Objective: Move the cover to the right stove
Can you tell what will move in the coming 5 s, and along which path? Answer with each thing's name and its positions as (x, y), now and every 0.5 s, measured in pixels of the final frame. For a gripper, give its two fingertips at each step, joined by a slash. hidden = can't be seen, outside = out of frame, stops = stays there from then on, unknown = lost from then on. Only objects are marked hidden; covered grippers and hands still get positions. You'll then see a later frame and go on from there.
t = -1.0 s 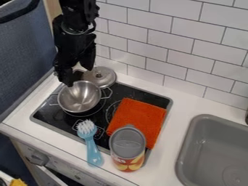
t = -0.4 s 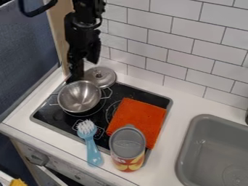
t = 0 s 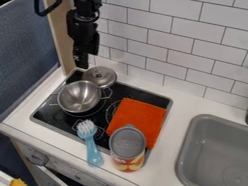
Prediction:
round steel lid: (99, 78) (99, 78) (99, 78) (99, 78) (99, 78) (99, 78) (101, 79) (109, 81) (123, 78) (130, 95) (131, 109)
black robot gripper: (84, 69)/(95, 55) (84, 74)/(94, 61) (90, 77)/(94, 63) (97, 79)/(96, 70) (99, 81)/(98, 73) (101, 82)/(100, 75) (103, 83)/(102, 77) (110, 85)/(110, 79) (125, 83)/(124, 76) (131, 101)/(130, 94) (132, 117)/(132, 109)

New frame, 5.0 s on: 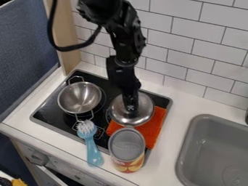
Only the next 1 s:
black robot gripper: (132, 117)/(132, 109) (133, 119)/(134, 108) (135, 121)/(137, 106)

